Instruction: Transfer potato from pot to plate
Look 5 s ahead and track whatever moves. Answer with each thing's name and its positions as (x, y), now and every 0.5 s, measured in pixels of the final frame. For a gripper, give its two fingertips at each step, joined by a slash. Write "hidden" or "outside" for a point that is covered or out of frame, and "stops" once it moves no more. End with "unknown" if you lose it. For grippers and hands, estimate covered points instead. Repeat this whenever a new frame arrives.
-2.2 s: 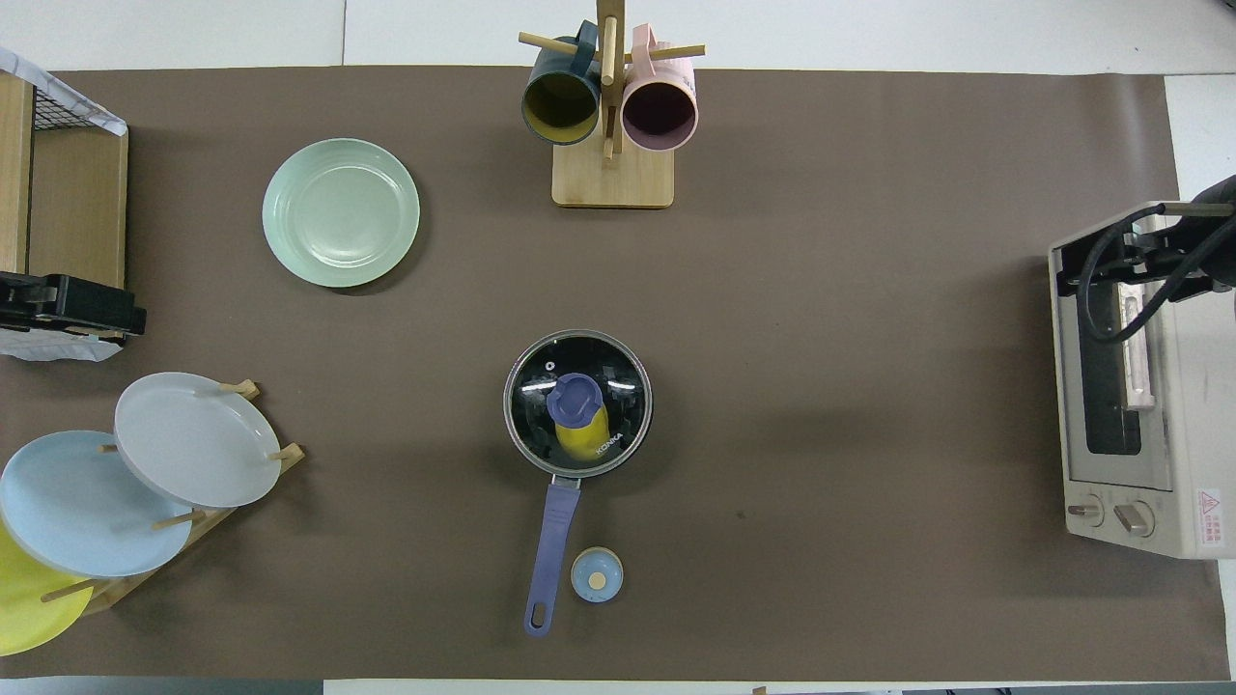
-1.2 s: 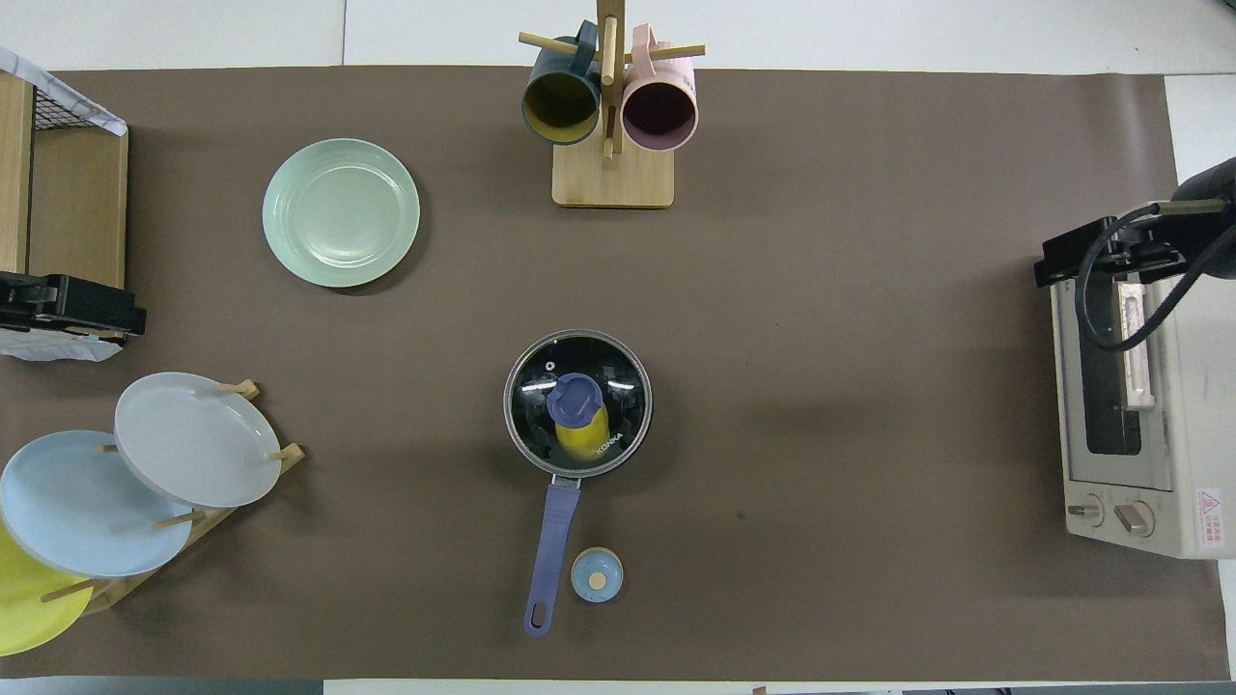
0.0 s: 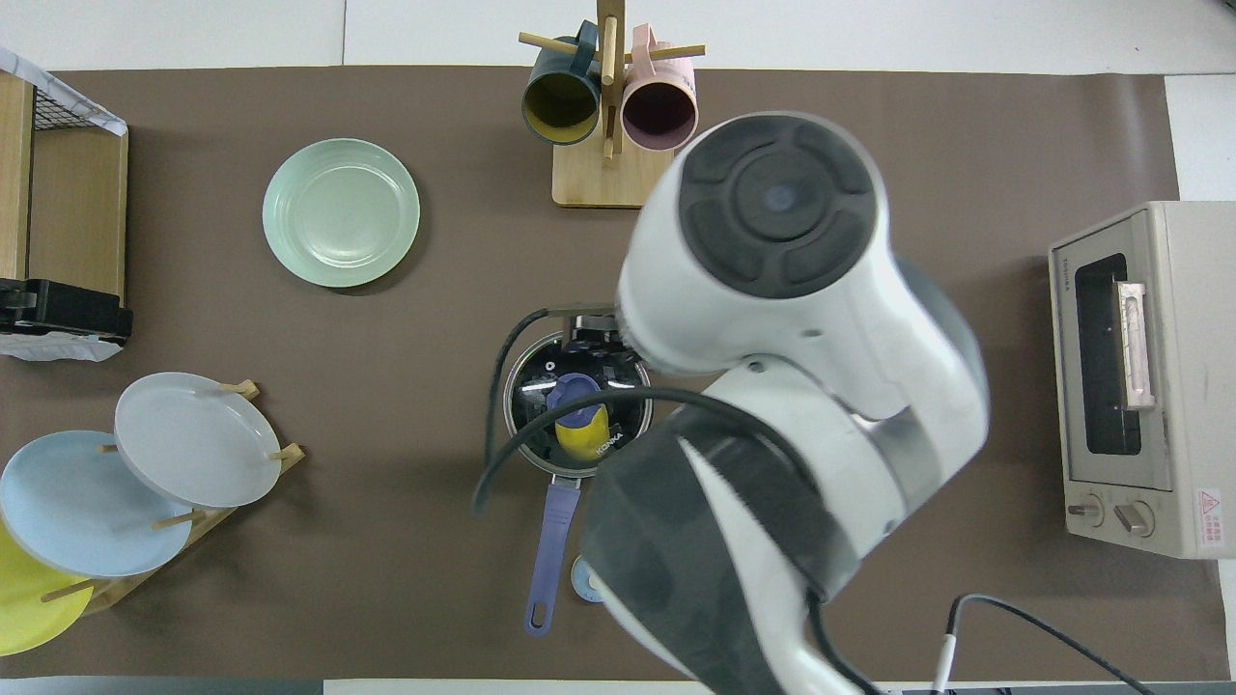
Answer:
glass lid with blue knob: (577, 402) hidden (577, 402) hidden hidden hidden hidden (912, 270) (921, 303) (914, 333) (910, 340)
robot's left gripper: (93, 324)/outside (80, 329)/outside (81, 330)/outside (85, 334)/outside (85, 334)/outside (86, 336)/outside (148, 357)/(30, 355) (399, 383)/(297, 400) (568, 380)/(491, 401) (601, 400)/(529, 416) (620, 422)/(549, 431)
robot's right gripper: (608, 384)/(519, 390) (602, 394)/(523, 406) (622, 367)/(545, 379) (612, 380)/(535, 392) (603, 384)/(548, 393) (603, 381)/(552, 389) (724, 286)/(670, 302) (957, 240)/(908, 262) (946, 295)/(903, 315) (936, 319)/(893, 338) (979, 299)/(909, 325)

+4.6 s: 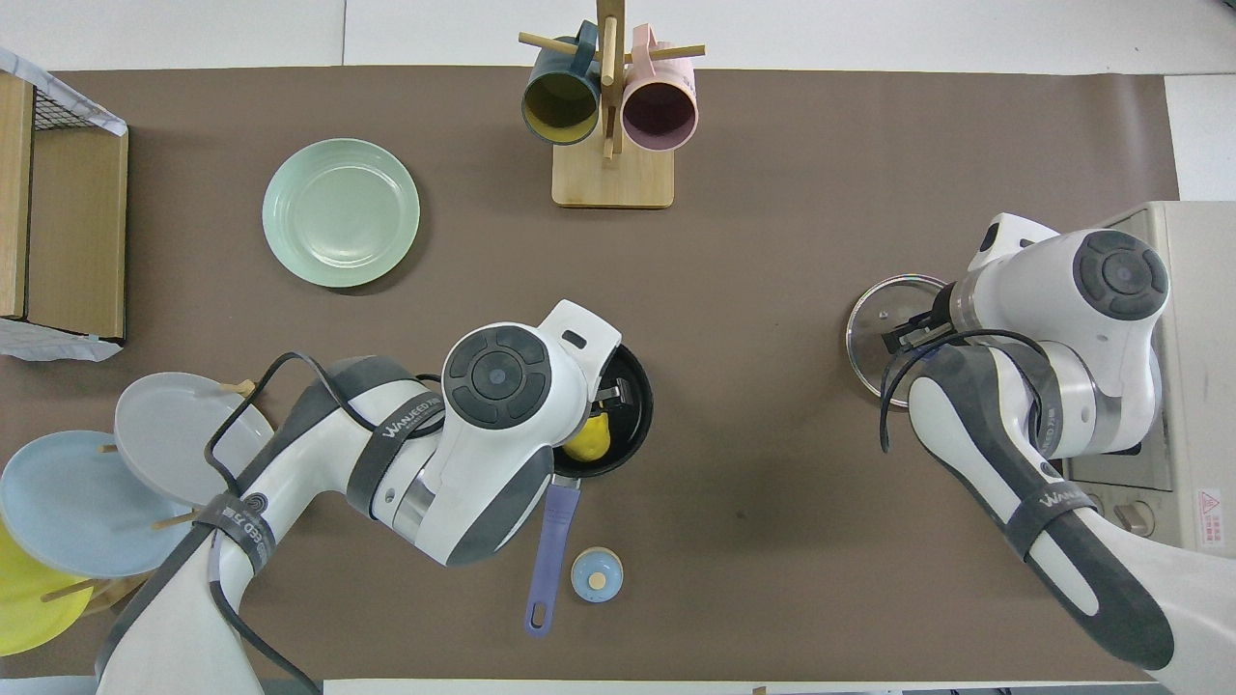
yellow potato: (581, 423) hidden hidden hidden hidden hidden (497, 335) (395, 264) (337, 228) stops
robot's left gripper: (612, 410)/(539, 424) (620, 425)/(550, 432) (623, 431)/(553, 437) (612, 429)/(568, 433) (610, 427)/(568, 431) (588, 393)/(543, 400) (480, 309)/(429, 321) (359, 240)/(313, 245) (354, 236)/(313, 235) (350, 236)/(302, 234) (327, 217)/(255, 215)
robot's right gripper: (939, 319)/(891, 340) (1015, 282)/(936, 308) (1102, 287)/(1003, 304) (1115, 294)/(1015, 304) (1120, 331)/(1018, 342) (1125, 320)/(1023, 331) (1148, 319)/(1045, 326) (1149, 319)/(1045, 326) (1163, 307)/(1060, 312) (1189, 303)/(1085, 304) (1185, 302)/(1081, 304)

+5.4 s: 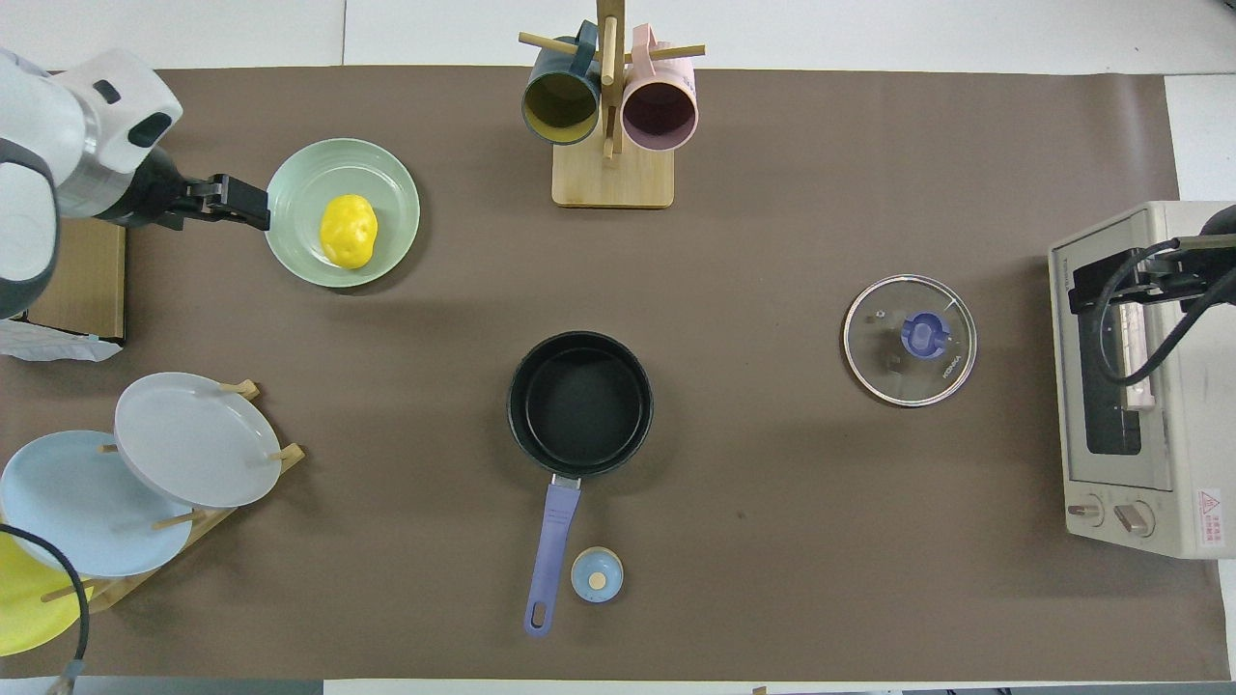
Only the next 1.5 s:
robot's left gripper: (213, 230)/(123, 231) (99, 323)/outside (105, 327)/outside (108, 329)/outside

